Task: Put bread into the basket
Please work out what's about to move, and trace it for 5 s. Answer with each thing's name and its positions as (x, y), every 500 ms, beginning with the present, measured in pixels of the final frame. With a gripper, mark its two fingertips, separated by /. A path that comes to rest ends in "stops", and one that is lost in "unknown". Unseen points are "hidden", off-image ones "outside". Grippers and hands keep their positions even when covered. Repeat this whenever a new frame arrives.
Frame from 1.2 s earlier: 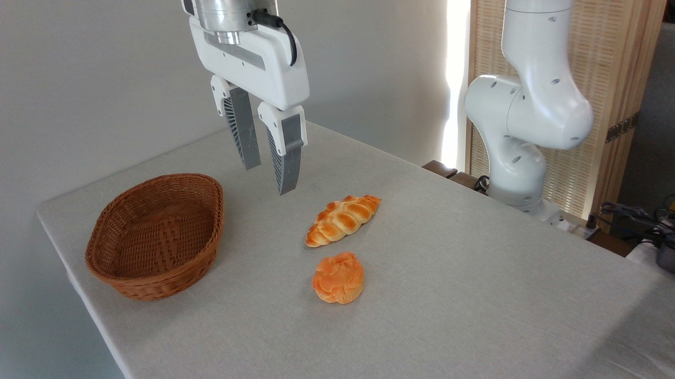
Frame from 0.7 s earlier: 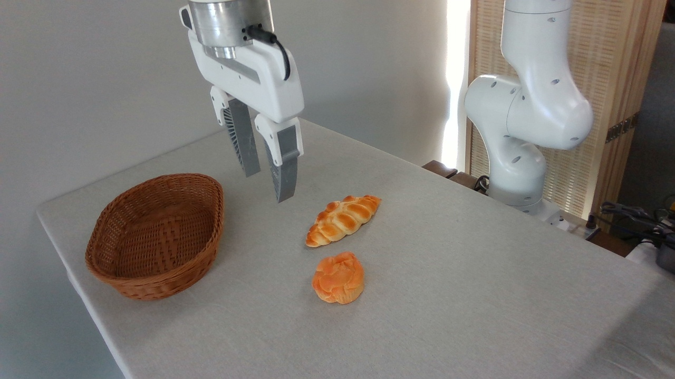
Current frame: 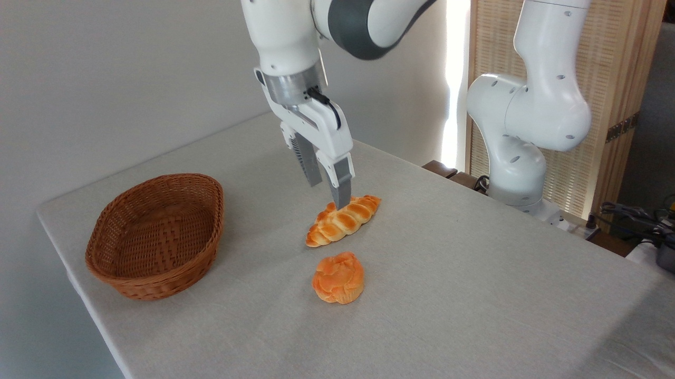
braided golden bread loaf: (343, 220) (343, 220) (342, 220) (294, 187) (221, 180) (153, 190) (154, 193) (159, 204) (164, 215) stops
white gripper with gray fingers: (315, 184)/(343, 206) (326, 209)/(353, 233) (329, 214)/(348, 232) (284, 178)/(299, 194) (212, 170)/(226, 185) (144, 180)/(158, 192) (143, 178)/(161, 194) (148, 166)/(172, 189) (160, 159)/(190, 186) (229, 176)/(259, 199) (261, 171)/(299, 193)

